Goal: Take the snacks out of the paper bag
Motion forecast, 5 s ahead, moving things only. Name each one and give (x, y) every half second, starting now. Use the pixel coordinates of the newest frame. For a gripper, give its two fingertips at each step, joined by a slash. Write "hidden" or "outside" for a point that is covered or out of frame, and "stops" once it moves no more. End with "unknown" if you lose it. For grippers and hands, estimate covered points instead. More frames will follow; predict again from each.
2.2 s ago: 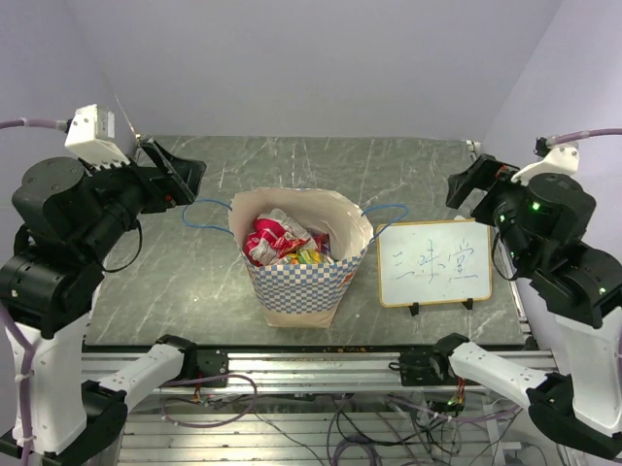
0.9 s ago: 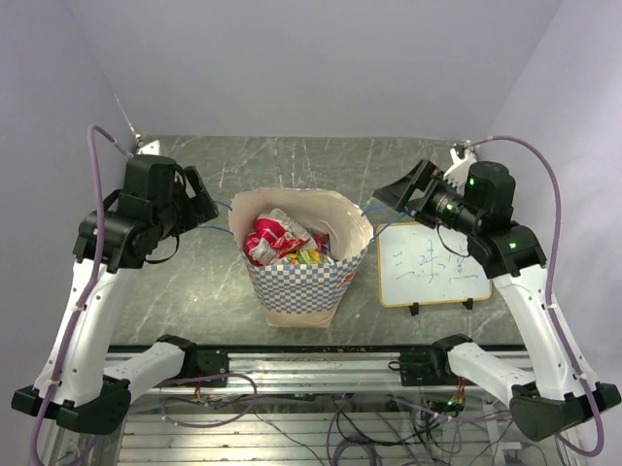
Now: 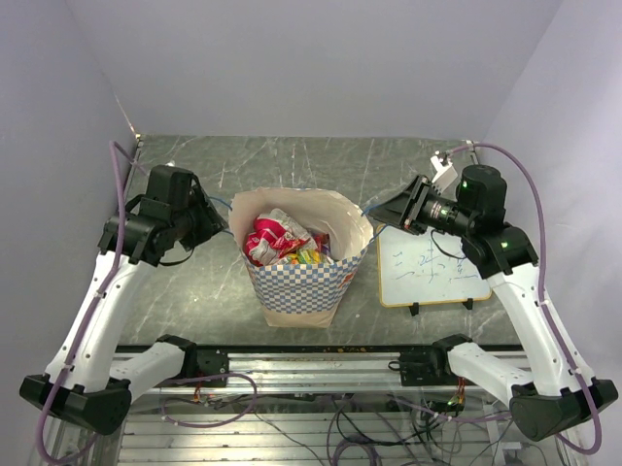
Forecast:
blue checkered paper bag: (300, 254) (281, 246) (236, 228) (217, 226) (226, 229) (227, 230) (227, 232) (227, 237) (229, 244) stops
orange snack packet: (290, 260) (271, 251) (226, 232) (204, 238) (218, 240) (212, 240) (214, 241) (213, 244) (210, 250) stops
red and silver chip bag: (277, 237) (261, 227) (226, 206) (211, 207) (220, 209) (215, 208) (214, 208) (217, 212) stops
green and yellow candy packet: (310, 259) (291, 253) (249, 242) (234, 248) (240, 248) (238, 248) (239, 249) (240, 255) (242, 267) stops
robot's left gripper: (209, 235)/(226, 224) (211, 201)/(211, 201) (173, 153)/(173, 153) (204, 176)/(204, 176) (213, 174)/(213, 174) (206, 176)/(206, 176) (202, 176)/(202, 176) (201, 175)/(201, 175) (203, 186)/(203, 186) stops
robot's right gripper: (370, 211)/(374, 214) (366, 210)/(366, 210) (284, 223)/(285, 223) (256, 259)/(256, 258) (283, 261)/(285, 259) (283, 226)/(307, 207) (282, 220)/(306, 208) (286, 259)/(287, 258) (289, 251)/(305, 242) (246, 224)/(265, 207) (222, 258)/(240, 237)

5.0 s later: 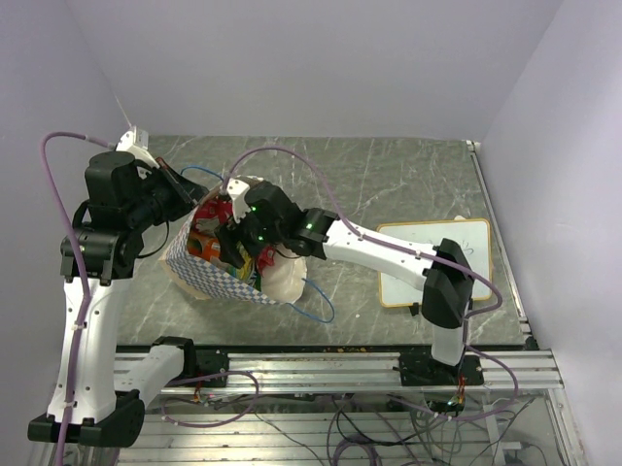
orange snack packet: (208, 249) (210, 246) (215, 239) (239, 218) (304, 177) (360, 154) (346, 175) (352, 180) stops
red and silver chip bag: (220, 216) (219, 215) (217, 217) (210, 227) (216, 222) (218, 221) (218, 221) (218, 221) (219, 224) stops
green and yellow candy packet: (245, 269) (245, 268) (245, 267) (242, 266) (238, 257) (238, 257) (238, 257) (238, 257) (240, 260) (242, 262) (246, 265)
robot's left gripper: (207, 189)/(207, 189) (207, 191)/(207, 191) (205, 191)/(205, 191) (202, 190)/(202, 190) (198, 190)/(198, 190) (198, 188)/(198, 188) (203, 191)/(203, 191) (211, 203)/(211, 203) (205, 194)/(205, 194) (205, 189)/(205, 189) (209, 183)/(209, 183)
robot's right gripper: (220, 259)/(239, 238) (224, 251)/(228, 247) (230, 238)/(231, 237) (254, 215)/(256, 213) (325, 168)/(326, 168) (360, 154)/(361, 154) (352, 165)/(353, 165) (382, 175)/(399, 182) (293, 192)/(312, 185) (222, 220)/(242, 209) (218, 206)/(244, 199)

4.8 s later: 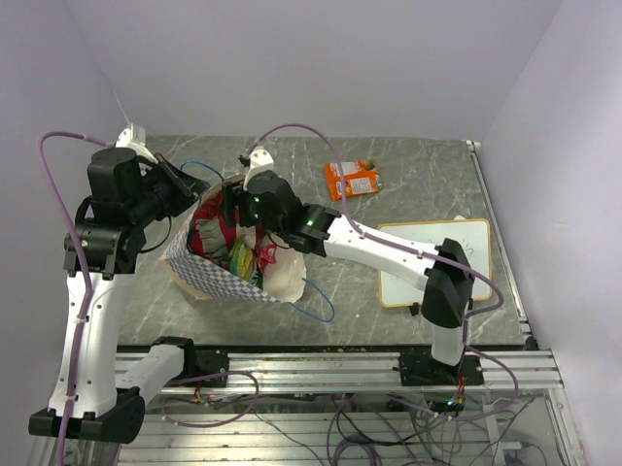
blue checkered paper bag: (233, 246) (234, 248) (234, 246) (234, 245) (233, 244) (231, 241) (231, 240) (231, 238) (227, 235) (223, 232) (221, 231)
red and silver chip bag: (219, 229) (220, 228) (223, 227) (233, 222) (244, 215) (266, 182) (324, 138) (387, 152) (381, 167) (364, 174) (358, 178)
green and yellow candy packet: (245, 264) (246, 265) (248, 263) (253, 263) (249, 263) (243, 259) (242, 258) (242, 258) (238, 254) (235, 250) (233, 249)
robot's right gripper: (220, 209)/(243, 201) (219, 211)/(241, 205) (230, 213)/(231, 213) (235, 205)/(236, 204) (250, 192)/(252, 191) (268, 161)/(269, 160) (336, 106)/(338, 105) (392, 127)/(392, 126) (376, 146)/(376, 145) (351, 150)/(352, 150) (328, 164)/(337, 159)

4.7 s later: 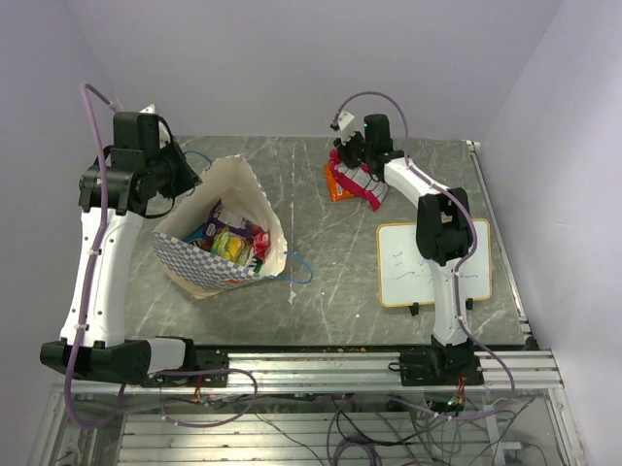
blue checkered paper bag: (221, 231) (221, 231) (224, 233) (228, 235) (231, 237) (231, 238) (231, 240) (234, 247) (241, 252) stops
green and yellow candy packet: (233, 249) (233, 249) (235, 251) (238, 255) (241, 259) (241, 260) (242, 263) (247, 268) stops
robot's left gripper: (200, 180)/(200, 180) (198, 183)/(198, 183) (199, 184)/(199, 184) (208, 182)/(208, 182) (226, 187)/(226, 187) (238, 192)/(238, 192) (246, 190)/(246, 190) (260, 205)/(260, 205) (259, 211)/(259, 211) (251, 218)/(251, 218) (250, 220)/(250, 220)
robot's right gripper: (337, 158)/(340, 154) (327, 166)/(339, 162) (324, 139)/(342, 139) (321, 166)/(332, 172) (325, 160)/(338, 166) (294, 192)/(313, 189) (299, 256)/(320, 251) (276, 276)/(297, 268) (308, 258)/(331, 248) (272, 268)/(292, 253) (249, 264)/(272, 259)

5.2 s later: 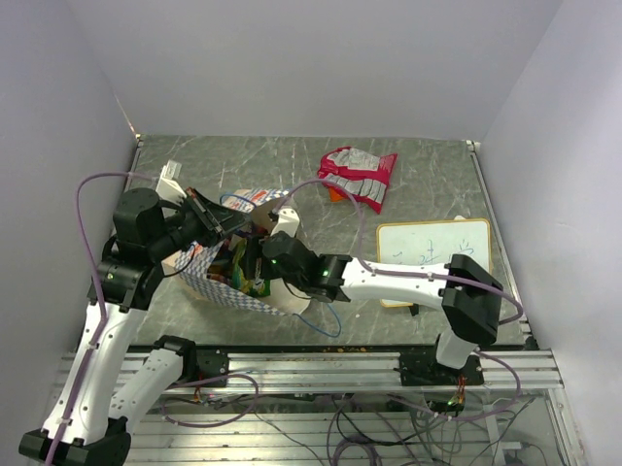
green and yellow candy packet: (251, 269) (252, 272) (252, 264) (255, 249) (276, 235) (331, 167) (366, 139) (367, 154) (363, 161) stops
robot's left gripper: (250, 216)/(250, 216) (249, 216)/(249, 216) (247, 215)/(247, 215) (246, 208)/(246, 208) (239, 199)/(239, 199) (239, 193)/(239, 193) stops
robot's right gripper: (240, 262)/(265, 258) (234, 265)/(250, 263) (245, 258)/(248, 257) (251, 238)/(255, 236) (274, 242)/(276, 240) (336, 160)/(340, 159) (363, 138)/(366, 138) (362, 149)/(365, 148) (352, 154)/(354, 153) (348, 160)/(350, 160) (340, 168)/(347, 165)

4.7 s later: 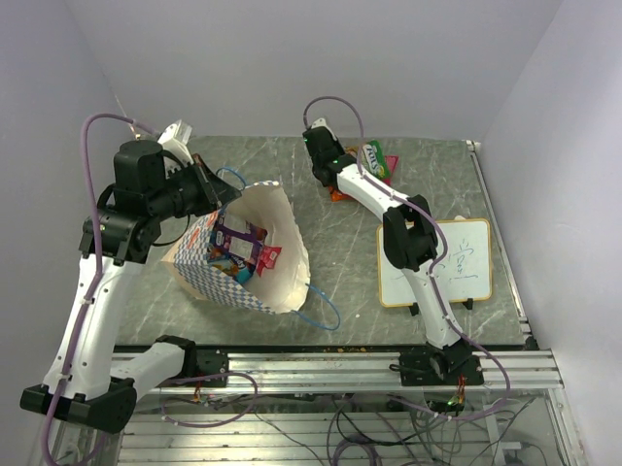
blue checkered paper bag: (240, 249) (243, 252) (240, 248) (240, 248) (240, 259) (239, 267) (244, 266) stops
robot's left gripper: (240, 193)/(240, 193) (239, 198)/(239, 198) (244, 203)/(244, 203) (259, 221)/(259, 221) (266, 216)/(266, 216) (266, 229)/(266, 229) (257, 227)/(257, 227) (253, 221)/(253, 221) (246, 218)/(246, 218) (249, 221)/(249, 221) (244, 230)/(244, 230)
robot's right gripper: (347, 162)/(348, 161) (333, 172)/(347, 165) (332, 169)/(361, 160) (319, 228)/(345, 224) (276, 274)/(301, 266) (287, 292)/(312, 283) (317, 273)/(344, 259) (300, 273)/(323, 247) (277, 262)/(292, 243) (263, 283)/(272, 267) (244, 280)/(250, 267)

